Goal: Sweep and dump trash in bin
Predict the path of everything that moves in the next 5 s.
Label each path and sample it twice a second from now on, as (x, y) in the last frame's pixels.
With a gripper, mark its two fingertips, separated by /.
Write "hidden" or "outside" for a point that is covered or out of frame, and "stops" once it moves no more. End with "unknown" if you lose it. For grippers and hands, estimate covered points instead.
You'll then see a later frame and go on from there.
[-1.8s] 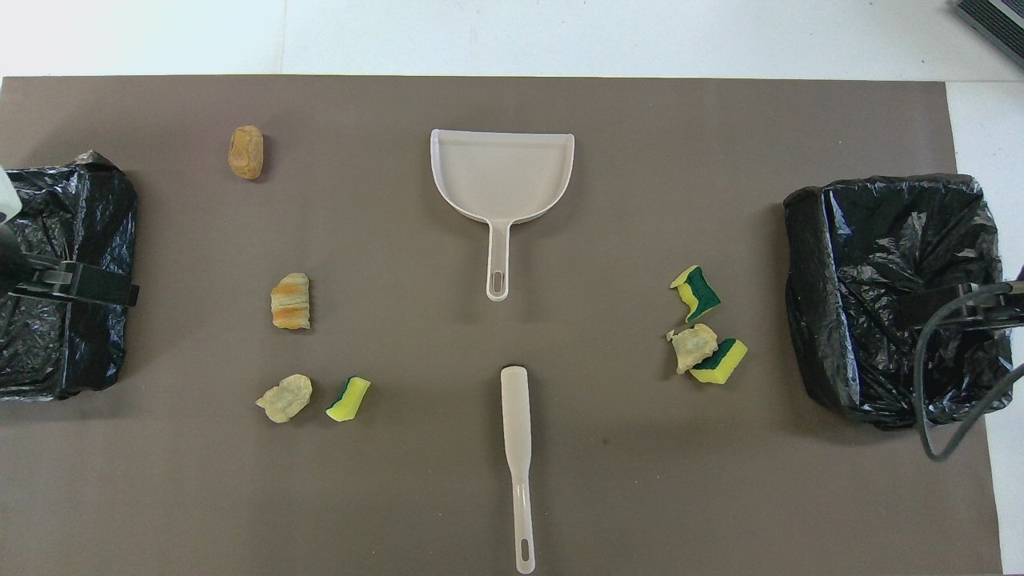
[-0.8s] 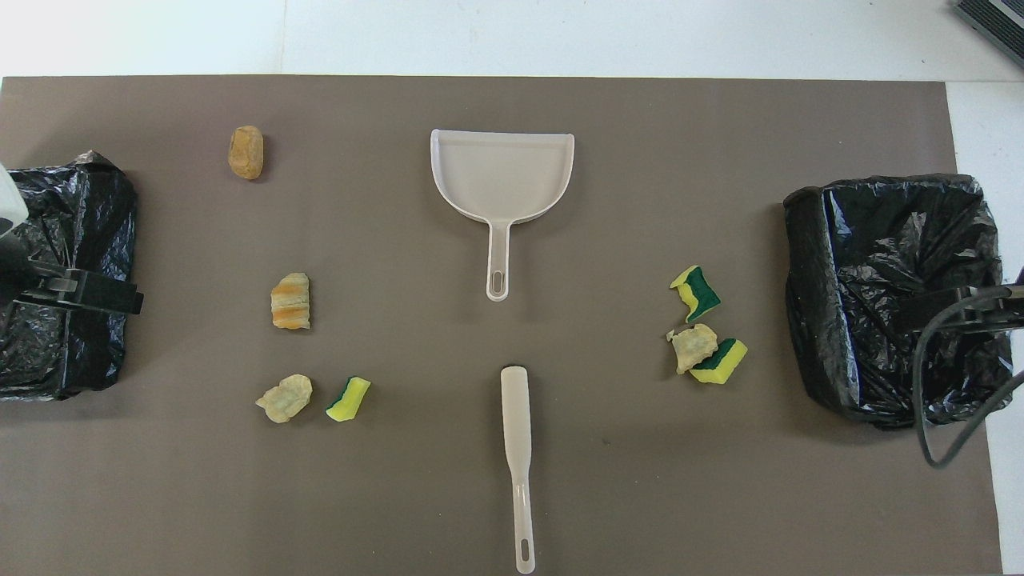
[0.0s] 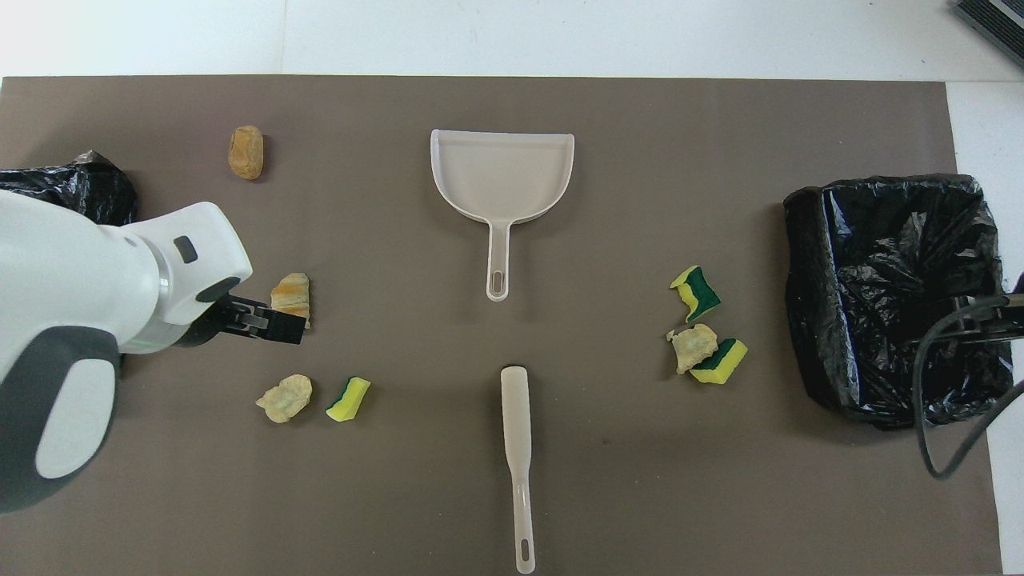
beige dustpan: (501, 189) (501, 189) (501, 189) (501, 189) (501, 189) (501, 189) (501, 188) (505, 182) (536, 179) (542, 255) (511, 345)
beige hand brush: (518, 464) (518, 464) (518, 464) (518, 464) (518, 464) (518, 464) (517, 464) (500, 464) (444, 440) (335, 373) (256, 274)
robot's left gripper: (288, 323)/(215, 305) (406, 374)/(338, 358) (483, 437)/(420, 422) (540, 509)/(477, 494) (548, 502)/(488, 488) (547, 496)/(492, 483) (536, 494)/(500, 486) (514, 497)/(498, 493) (458, 479)/(440, 478) (345, 399)/(326, 400) (236, 301)/(218, 299)
robot's right gripper: (985, 330)/(898, 333) (940, 337)/(854, 344) (760, 289)/(689, 289) (601, 269)/(540, 251) (546, 263)/(488, 249) (531, 272)/(473, 264) (511, 262)/(484, 259) (516, 258)/(496, 257) (581, 238)/(563, 246) (627, 298)/(613, 313) (599, 376)/(589, 394)

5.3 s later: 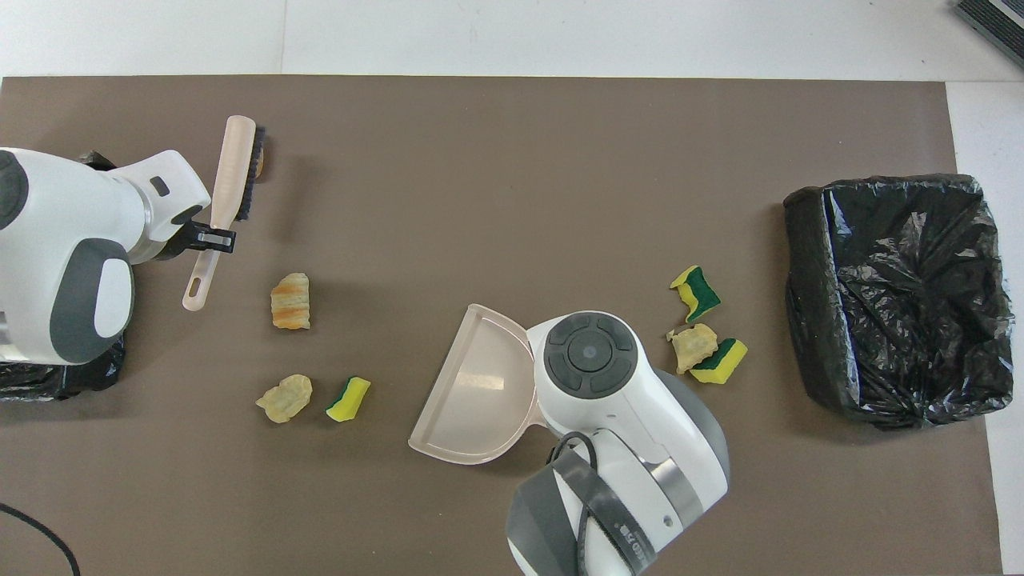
beige dustpan: (488, 390) (477, 396) (467, 394) (458, 396) (452, 400) (451, 400) stops
beige hand brush: (226, 208) (212, 146) (214, 138) (216, 142) (206, 189) (177, 147) (156, 119) (156, 147) (189, 213) (248, 288) (307, 356)
brown oval nugget: (246, 152) (246, 152) (243, 149) (253, 149) (206, 168) (203, 157) (203, 156) (208, 170) (234, 219) (290, 293) (349, 358)
orange-striped bread piece: (291, 301) (291, 301) (291, 301) (291, 301) (291, 301) (291, 301) (291, 301) (291, 301) (291, 301) (317, 333) (363, 392)
yellow-green sponge piece: (347, 398) (347, 398) (347, 398) (347, 398) (347, 398) (347, 398) (347, 398) (347, 398) (347, 398) (353, 411) (365, 434)
robot's left gripper: (222, 241)/(205, 237) (201, 172)/(185, 163) (200, 150)/(188, 137) (189, 202)/(177, 189) (172, 226)/(159, 212) (145, 167)/(130, 153) (122, 141)/(109, 127) (133, 185)/(121, 171) (162, 235)/(150, 222) (222, 327)/(212, 314) (279, 383)/(268, 371)
robot's right gripper: (583, 416)/(573, 436) (570, 418)/(563, 438) (550, 415)/(543, 436) (546, 418)/(539, 439) (545, 420)/(539, 440) (545, 420)/(539, 440) (539, 426)/(532, 446) stops

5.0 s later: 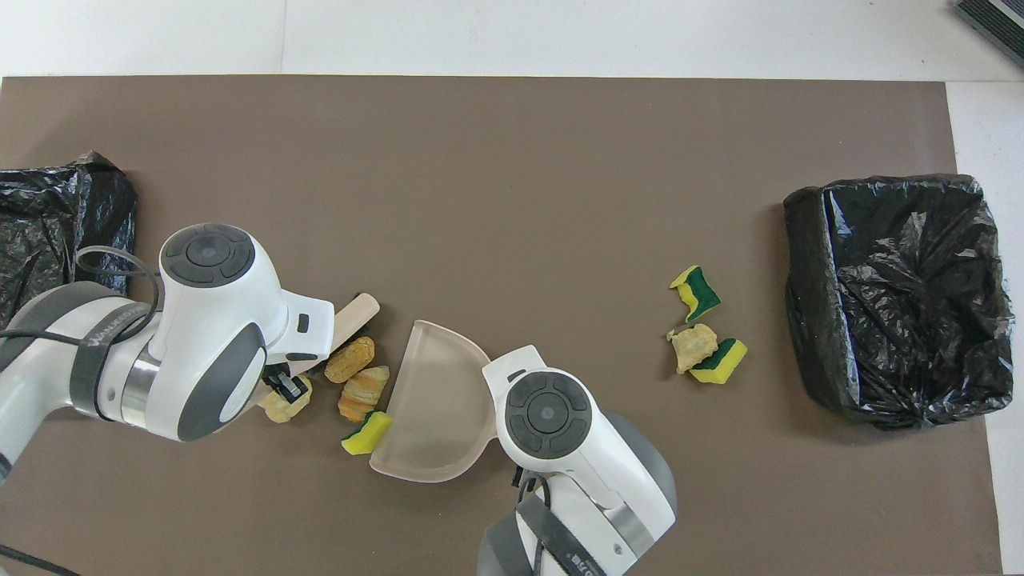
beige hand brush: (307, 355) (278, 374) (245, 409) (283, 442) (354, 443) (405, 452) (365, 414) (348, 372) (378, 403) (365, 393) (324, 357)
brown oval nugget: (349, 358) (347, 355) (347, 357) (357, 350) (383, 336) (408, 333) (410, 333) (410, 333) (438, 363) stops
orange-striped bread piece: (363, 392) (365, 394) (365, 394) (376, 393) (417, 396) (482, 409) stops
pale bread piece: (285, 397) (285, 397) (285, 397) (322, 392) (388, 395) (456, 405) (450, 384) (443, 376) (452, 395) stops
yellow-green sponge piece: (365, 434) (366, 435) (366, 435) (370, 436) (396, 440) (453, 444) (444, 427) (449, 416) (452, 435) stops
robot's left gripper: (279, 383)/(268, 371) (243, 411)/(225, 405) (239, 466)/(220, 465) (320, 463)/(303, 461) (403, 476)/(387, 471) (404, 483)/(387, 478) (336, 404)/(319, 400) (341, 398)/(327, 390) (383, 458)/(369, 449) (357, 411)/(340, 407) (333, 375)/(315, 374)

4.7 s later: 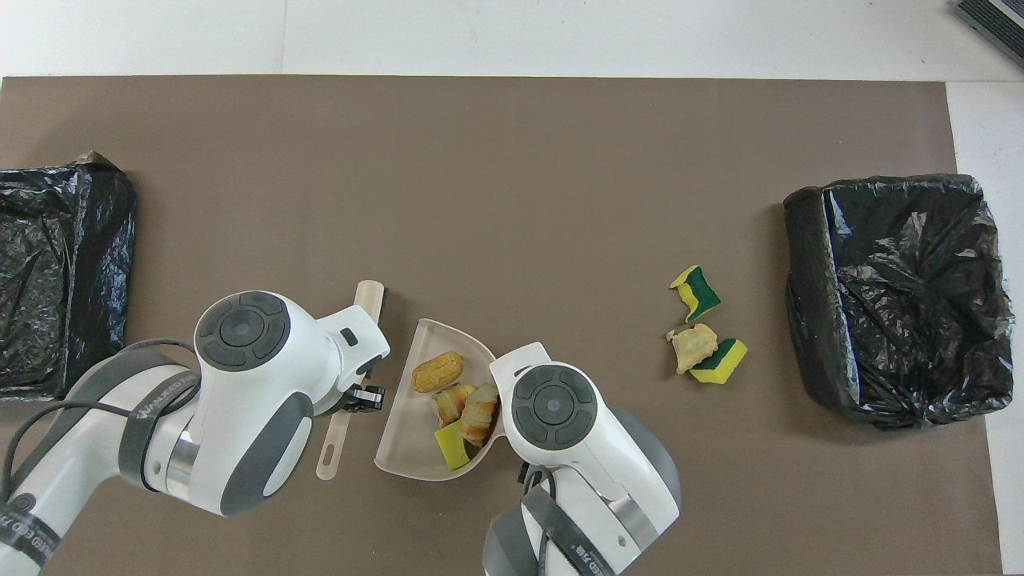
beige dustpan: (450, 403) (450, 397) (448, 378) (493, 304) (600, 261) (691, 237) (829, 276) (962, 316) (992, 352) (1006, 357) (1012, 351)
beige hand brush: (350, 378) (308, 344) (306, 344) (315, 349) (424, 433) (445, 462) stops
brown oval nugget: (437, 371) (438, 365) (438, 343) (484, 269) (582, 226) (667, 204) (808, 241) (944, 279) (955, 313) (919, 308) (894, 296)
orange-striped bread piece: (478, 414) (477, 410) (475, 393) (514, 320) (626, 278) (718, 256) (863, 294) (1003, 332) (1016, 358) (928, 329) (843, 298)
pale bread piece: (454, 402) (454, 396) (453, 377) (493, 303) (595, 263) (681, 242) (821, 279) (955, 317) (976, 349) (920, 332) (864, 310)
yellow-green sponge piece: (453, 445) (451, 439) (444, 418) (481, 343) (594, 304) (685, 285) (826, 323) (964, 362) (992, 394) (959, 373) (924, 344)
robot's left gripper: (353, 400)/(336, 398) (314, 369)/(296, 369) (313, 372)/(294, 372) (330, 380)/(312, 380) (437, 459)/(419, 460) (456, 489)/(439, 490) (469, 482)/(424, 486) (434, 405)/(368, 415) (332, 335)/(264, 336) (219, 312)/(144, 310) (178, 303)/(97, 301)
robot's right gripper: (546, 426)/(539, 446) (545, 424)/(538, 444) (538, 390)/(529, 408) (590, 334)/(580, 351) (703, 290)/(697, 309) (864, 261)/(859, 283) outside outside outside outside outside

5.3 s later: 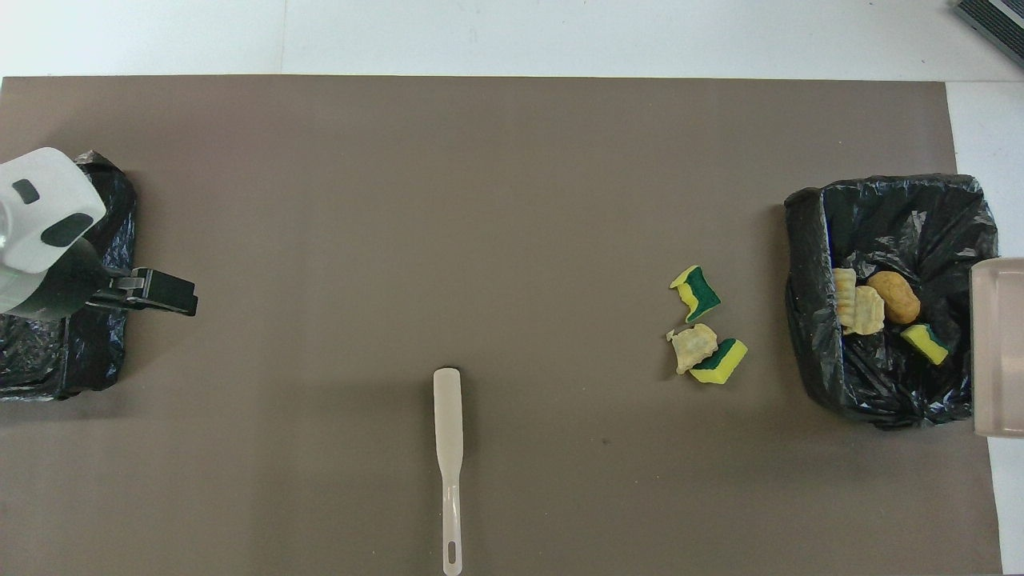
beige dustpan: (1013, 347) (902, 276) (790, 254) (651, 202) (566, 189) (510, 214) (456, 247) stops
robot's left gripper: (167, 292)/(85, 291) (152, 285)/(68, 284) (135, 291)/(51, 292) (126, 293)/(40, 290) stops
robot's right gripper: outside (994, 333)/(972, 350) (783, 308)/(759, 315) (651, 265)/(629, 266) (604, 262)/(583, 261) (488, 303)/(468, 302) (464, 326)/(444, 324) (458, 323)/(438, 321) (458, 323)/(438, 321) (458, 323)/(438, 321) (490, 309)/(440, 304)

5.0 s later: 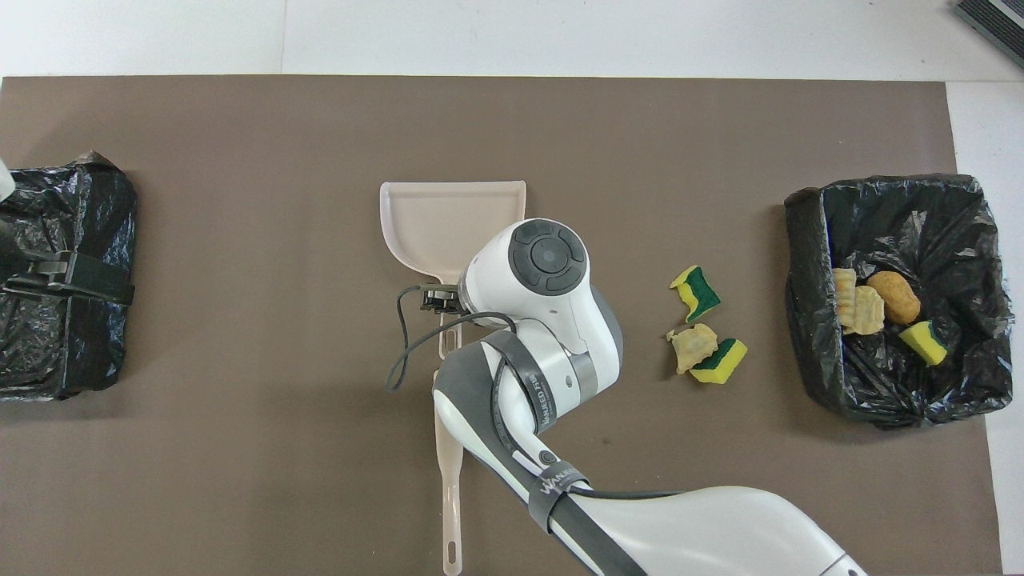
beige hand brush: (450, 466) (450, 466) (450, 466) (450, 466) (450, 466) (450, 466) (458, 464) (520, 433) (607, 377) (744, 324) (763, 370)
robot's right gripper: (489, 310)/(440, 305) (601, 302)/(531, 290) (555, 412)/(480, 406) (495, 491)/(428, 484) (476, 515)/(414, 509) (467, 515)/(435, 512) (456, 512)/(437, 511) (539, 486)/(518, 484) (653, 398)/(632, 397) (766, 377)/(746, 375) (771, 426)/(751, 422)

